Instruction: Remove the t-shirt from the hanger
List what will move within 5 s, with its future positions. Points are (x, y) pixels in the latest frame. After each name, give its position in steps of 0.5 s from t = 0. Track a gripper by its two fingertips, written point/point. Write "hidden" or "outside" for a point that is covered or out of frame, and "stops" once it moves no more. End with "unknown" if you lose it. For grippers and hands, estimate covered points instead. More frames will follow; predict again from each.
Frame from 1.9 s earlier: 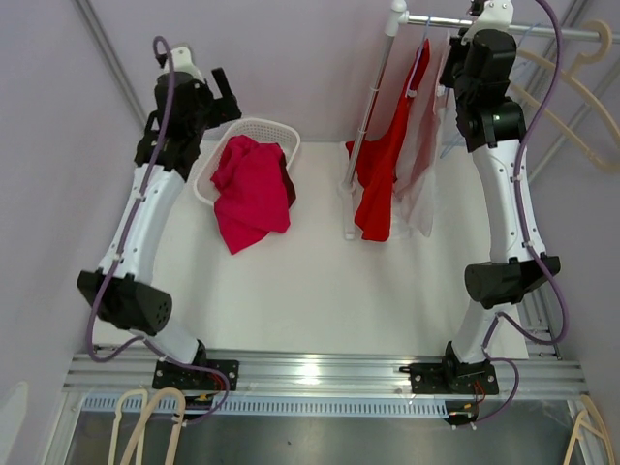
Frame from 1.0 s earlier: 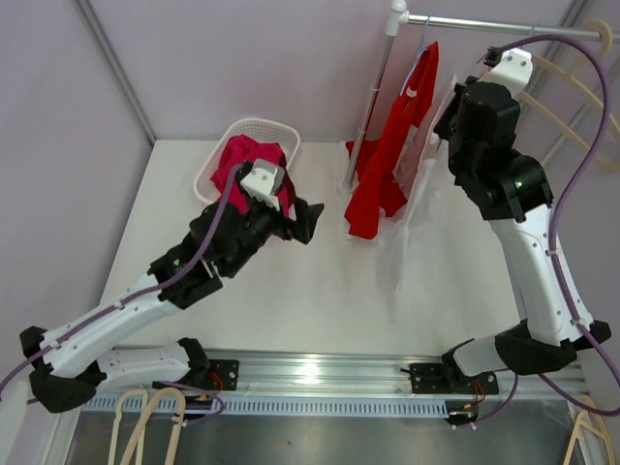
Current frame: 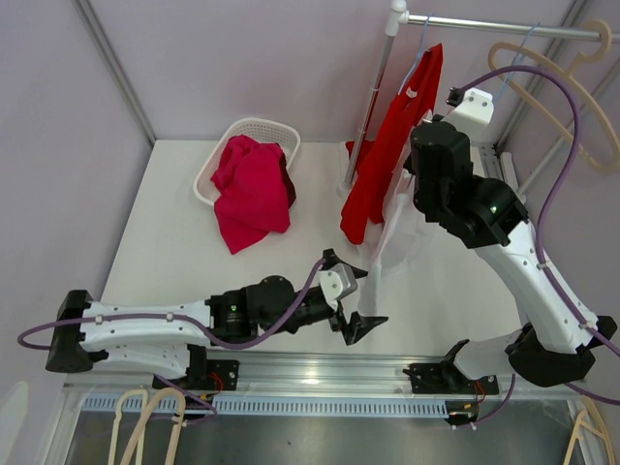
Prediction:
white t-shirt: (402, 215) (401, 215) (392, 244) (386, 262) (388, 254) (378, 230) (321, 168) (236, 136) (218, 149) (229, 165) (239, 180)
pink wire hanger: (418, 165) (417, 163) (415, 162) (412, 164) (429, 167) (462, 148) (463, 109) (473, 86) (479, 83) (484, 90) (491, 96)
robot's left gripper: (369, 274)/(387, 316) (385, 278)/(385, 278) (362, 301)/(362, 301) (363, 355)/(363, 355) (373, 259)/(373, 259) (377, 238)/(377, 238) (276, 51)/(276, 51) outside (224, 29)/(224, 29) (254, 120)/(254, 120) (266, 182)/(267, 181)
robot's right gripper: (426, 141)/(427, 142) (426, 139)/(427, 139) (434, 128)/(435, 129) (429, 128)/(429, 128) (426, 137)/(427, 137) (478, 102)/(479, 102) (484, 60)/(485, 60) (481, 31)/(481, 31) (491, 36)/(492, 36) (493, 60)/(494, 60) (503, 64)/(504, 64)

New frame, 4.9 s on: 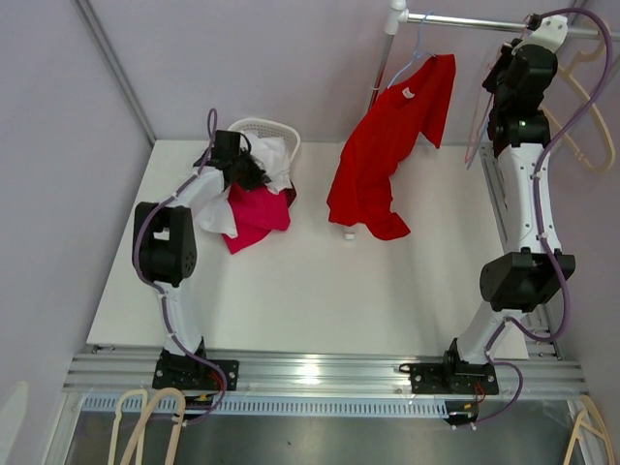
red t-shirt: (385, 149) (385, 149) (385, 149) (385, 149) (385, 149) (385, 149) (385, 149) (383, 153) (383, 160) (386, 165) (392, 167)
pink wire hanger: (490, 97) (495, 91) (494, 89) (492, 90) (487, 96) (477, 97) (479, 97) stops
blue wire hanger: (418, 60) (418, 60) (418, 60) (418, 60) (418, 60) (418, 60) (418, 60) (418, 62) (418, 64) (419, 66) (431, 68)
robot's left gripper: (268, 182)/(269, 182) (247, 190)/(261, 175) (226, 178)/(247, 157) (213, 157)/(237, 136) (214, 157)/(238, 136) (222, 152)/(249, 134) (256, 136)/(285, 127) (318, 147)/(342, 145) (338, 143)/(362, 144) (350, 148)/(373, 151) (353, 153)/(375, 156)
robot's right gripper: (503, 65)/(503, 65) (507, 59)/(507, 59) (507, 54)/(508, 54) (499, 58)/(500, 59) (494, 57)/(504, 60) (440, 50)/(455, 54) (413, 51)/(426, 54) (405, 56)/(417, 59) (402, 62)/(416, 64) (410, 59)/(424, 60) (430, 53)/(437, 54)

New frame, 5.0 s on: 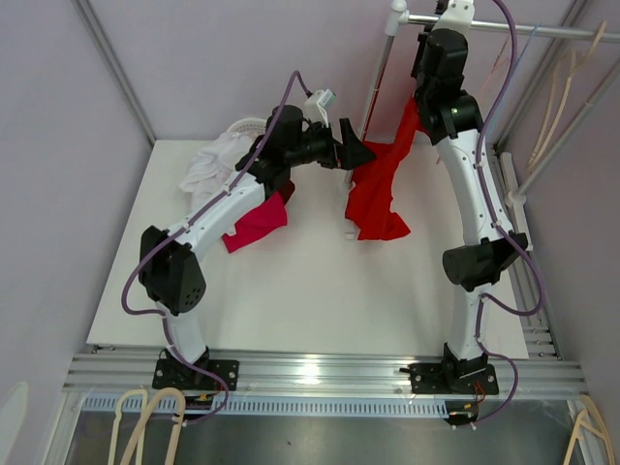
red t-shirt: (392, 167) (394, 166) (396, 160) (391, 179) (380, 217) (380, 215) (378, 234) (369, 270) (366, 276) (364, 275) (363, 260)
blue wire hanger: (431, 68) (432, 68) (431, 71) (421, 99) (405, 143) (403, 157) (401, 154) (398, 152) (396, 158) (398, 163) (422, 171)
robot's left gripper: (353, 153)/(375, 156) (353, 153)/(375, 156) (345, 146)/(370, 152) (328, 149)/(356, 161) (341, 232)/(366, 269) (337, 238)/(368, 266) (358, 283)/(358, 283) (332, 341)/(332, 341) (327, 348)/(327, 348) (321, 326)/(321, 326) (350, 244)/(350, 244)
robot's right gripper: (429, 53)/(437, 54) (433, 53)/(433, 53) (430, 54)/(430, 54) (444, 44)/(444, 44) (413, 108)/(413, 109) (415, 115)/(415, 115) (409, 114)/(409, 114) (410, 118)/(410, 118) (415, 119)/(415, 120) (415, 120)/(415, 120) (423, 121)/(423, 121)

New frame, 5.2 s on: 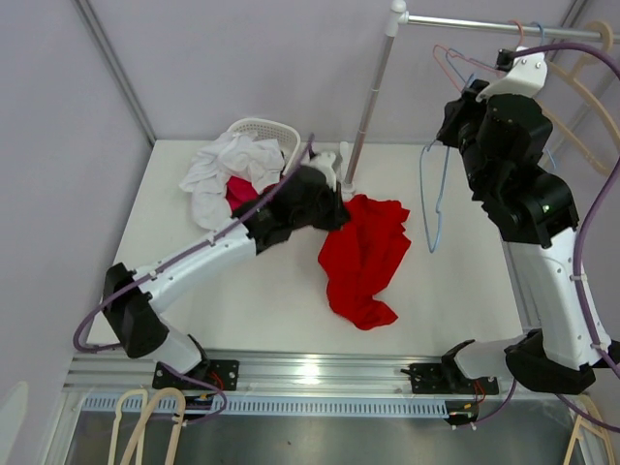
white t-shirt: (231, 177) (228, 181) (227, 182) (225, 184) (223, 189) (222, 191) (218, 193) (209, 197) stops
red t-shirt: (364, 258) (281, 152) (248, 110) (245, 118) (258, 155) (267, 171) (268, 177) (257, 180) (254, 176) stops
blue wire hanger: (441, 174) (447, 130) (449, 99) (449, 89) (454, 86) (454, 86) (451, 89) (448, 94) (451, 92) (451, 90) (446, 91)
robot's left gripper: (348, 215)/(348, 215) (258, 44)/(258, 44) outside outside (229, 108)/(229, 108) (268, 169)/(268, 169) (252, 177)/(277, 165) (224, 148)/(254, 133) (214, 133)/(248, 119) (222, 167)/(256, 164) (227, 223)/(259, 223)
robot's right gripper: (450, 104)/(451, 104) (446, 69)/(446, 69) (455, 31)/(456, 31) (455, 19)/(456, 19) (464, 19)/(464, 19) (455, 29)/(455, 29) (452, 40)/(452, 40) (446, 44)/(456, 44) (460, 50)/(504, 54) (441, 133)/(484, 134) (404, 207)/(438, 209)

